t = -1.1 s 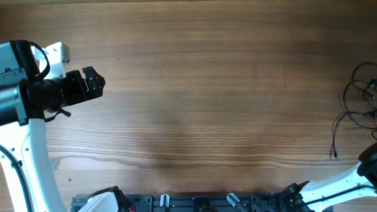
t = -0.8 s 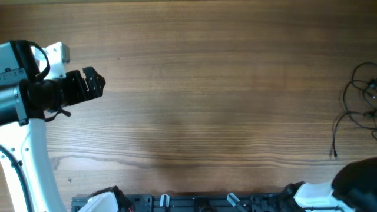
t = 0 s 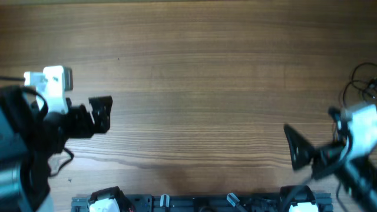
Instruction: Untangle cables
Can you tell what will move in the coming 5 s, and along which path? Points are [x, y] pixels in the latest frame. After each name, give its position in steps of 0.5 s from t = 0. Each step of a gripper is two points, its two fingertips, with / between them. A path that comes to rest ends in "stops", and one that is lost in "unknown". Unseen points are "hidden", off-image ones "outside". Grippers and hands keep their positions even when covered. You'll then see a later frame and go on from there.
robot's left gripper: [72, 100]/[110, 98] [70, 110]/[111, 110] [70, 109]/[111, 109] [70, 109]/[110, 109] [70, 109]/[110, 109] [70, 109]/[111, 110] [70, 109]/[111, 109] [87, 132]/[125, 134] [102, 133]/[139, 146] [97, 103]/[137, 116] [93, 107]/[125, 107]
robot's right gripper: [285, 123]/[328, 108] [261, 147]/[290, 138] [295, 91]/[335, 90] [273, 90]/[308, 86] [261, 108]/[291, 105] [258, 118]/[286, 115] [269, 109]/[301, 106] stops

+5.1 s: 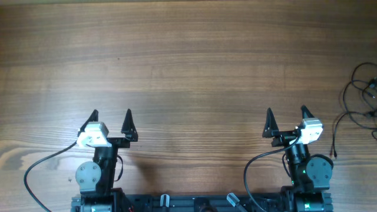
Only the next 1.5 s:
robot's left gripper: [97, 110]/[127, 109] [100, 112]/[131, 113] [102, 111]/[134, 114] [102, 111]/[134, 114]

